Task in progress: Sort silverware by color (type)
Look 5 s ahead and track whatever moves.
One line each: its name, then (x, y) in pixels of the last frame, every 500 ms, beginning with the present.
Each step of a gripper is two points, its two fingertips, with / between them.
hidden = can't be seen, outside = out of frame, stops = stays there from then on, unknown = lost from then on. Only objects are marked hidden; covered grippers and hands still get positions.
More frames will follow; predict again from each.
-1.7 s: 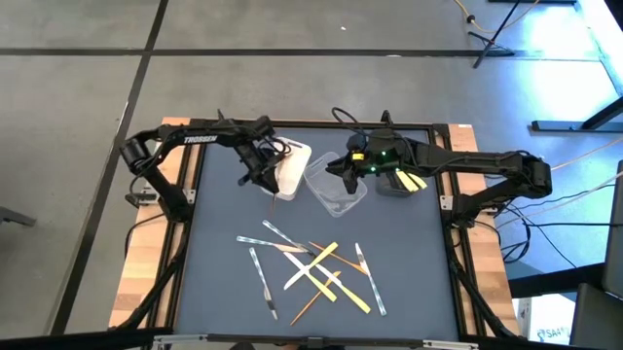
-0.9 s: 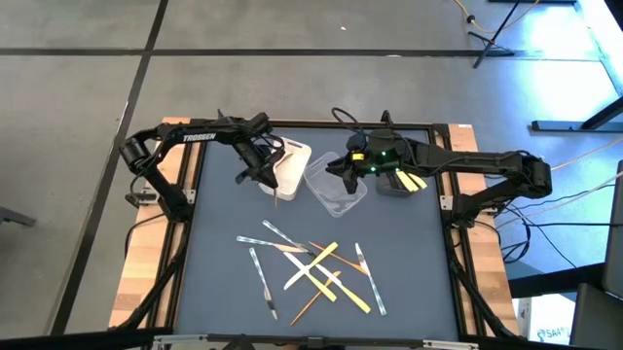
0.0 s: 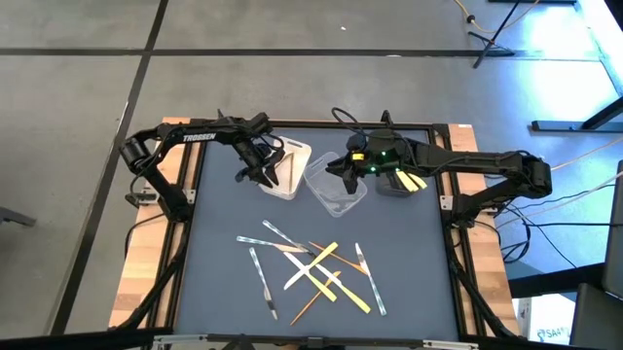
robot's left gripper: (273, 188)/(278, 185) (273, 187)/(278, 185) (271, 175)/(275, 174) (262, 162)/(266, 161) (262, 180)/(264, 183) (261, 207)/(261, 212) (266, 237)/(264, 243) (259, 254)/(254, 260) stops

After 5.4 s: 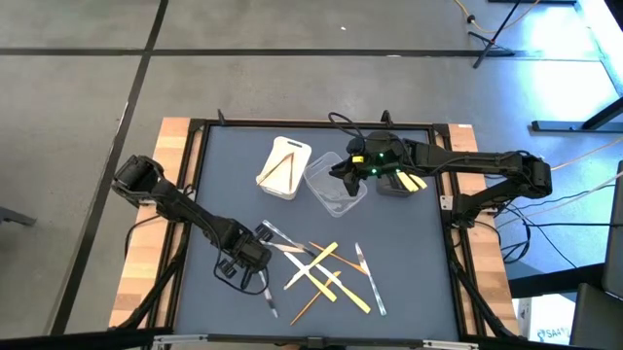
silver knife with patterned handle: (265, 282) (272, 278) (280, 281) (305, 259) (313, 208) (316, 183) (319, 175) (323, 179) (325, 179) stops
robot's left gripper: (257, 254)/(252, 259) (256, 256)/(254, 258) (264, 257)/(262, 259) (282, 233)/(280, 236) (295, 189)/(293, 191) (294, 158)/(293, 160) (303, 153)/(301, 154) (310, 157)/(308, 159) (311, 158)/(309, 160) (312, 160)/(310, 163) (317, 159)/(312, 163)
robot's right gripper: (330, 173)/(332, 170) (331, 172)/(333, 169) (351, 169)/(352, 165) (361, 174)/(363, 169) (360, 173)/(361, 168) (357, 169)/(358, 164) (348, 172)/(350, 168) (342, 174)/(343, 169) stops

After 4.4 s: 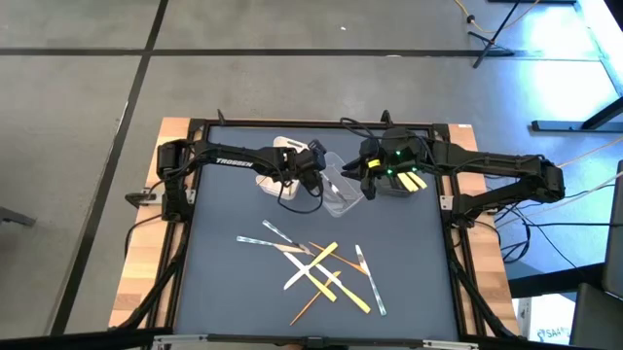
robot's left gripper: (311, 159)/(309, 161) (317, 159)/(312, 163) (319, 159)/(314, 164) (319, 153)/(316, 160) (296, 173)/(296, 182) (269, 218)/(270, 226) (258, 234)/(260, 243) stops
robot's right gripper: (342, 174)/(343, 169) (342, 174)/(343, 169) (342, 174)/(343, 169) (342, 174)/(343, 169) (338, 182)/(339, 177) (332, 197)/(332, 191) (323, 224)/(322, 219) (321, 240)/(319, 235) (322, 246)/(320, 241) (326, 250)/(323, 244) (328, 255)/(323, 243)

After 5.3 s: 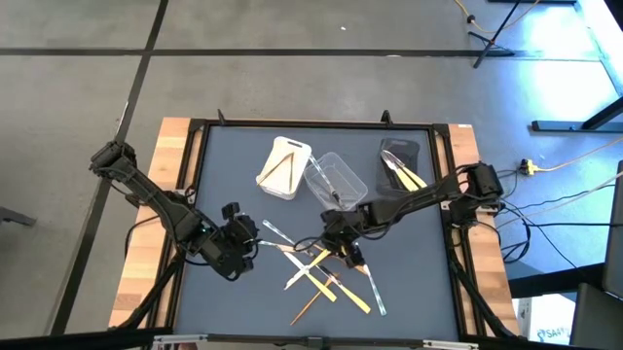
yellow-handled knife: (311, 265) (311, 265) (311, 265) (311, 265) (311, 263) (311, 262) (309, 261) (306, 246) (316, 223) (353, 201) (389, 179)
robot's left gripper: (260, 231)/(262, 239) (261, 231)/(263, 239) (261, 231)/(263, 239) (261, 231)/(263, 239) (261, 231)/(263, 239) (261, 231)/(263, 239) (261, 231)/(263, 239) (261, 229)/(264, 237) (265, 218)/(268, 226) (284, 201)/(286, 209) (292, 187)/(294, 195)
robot's right gripper: (329, 256)/(323, 245) (329, 257)/(324, 247) (329, 257)/(324, 247) (329, 257)/(323, 247) (328, 255)/(325, 249) (327, 254)/(325, 251) (325, 253)/(324, 250) (328, 239)/(327, 236) (340, 219)/(340, 216) (384, 181)/(385, 178) (417, 173)/(419, 172)

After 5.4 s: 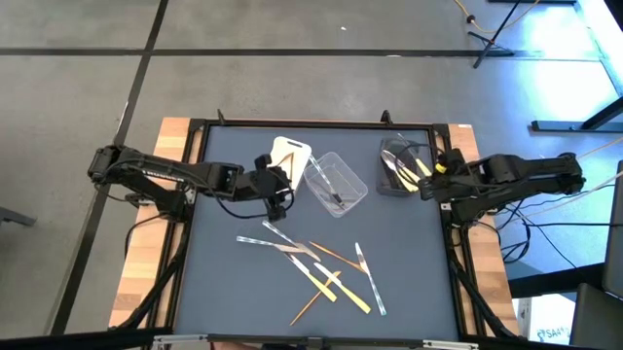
yellow-handled knife: (418, 161) (413, 169) (407, 169) stops
robot's left gripper: (292, 182)/(294, 190) (291, 182)/(293, 189) (291, 182)/(293, 189) (291, 182)/(293, 189) (291, 182)/(293, 190) (291, 182)/(293, 190) (292, 184)/(294, 191) (281, 201)/(281, 209) (265, 219)/(265, 226) (258, 235)/(257, 243) (248, 236)/(247, 243)
robot's right gripper: (429, 178)/(432, 177) (425, 185)/(428, 184) (416, 178)/(418, 177) (413, 175)/(416, 174) (412, 176)/(416, 174) (411, 177)/(416, 174) (410, 177)/(418, 173) (412, 173)/(421, 169) (400, 162)/(408, 157) (367, 176)/(372, 168) (347, 196)/(351, 187)

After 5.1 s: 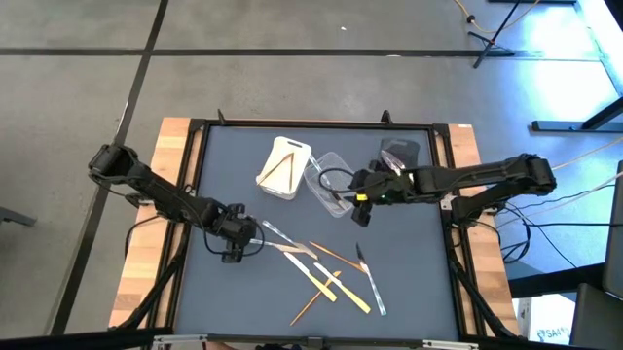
silver knife with patterned handle: (273, 245) (273, 245) (272, 243) (272, 237) (266, 237) (271, 225) (283, 207) (295, 189) (302, 163) (315, 165) (321, 176)
robot's left gripper: (246, 236)/(246, 243) (246, 235)/(246, 242) (246, 235)/(246, 240) (246, 235)/(246, 238) (242, 237)/(241, 240) (236, 233)/(235, 236) (257, 217)/(257, 220) (273, 176)/(272, 179) (282, 147)/(281, 149) (304, 147)/(302, 149) (307, 160)/(305, 161)

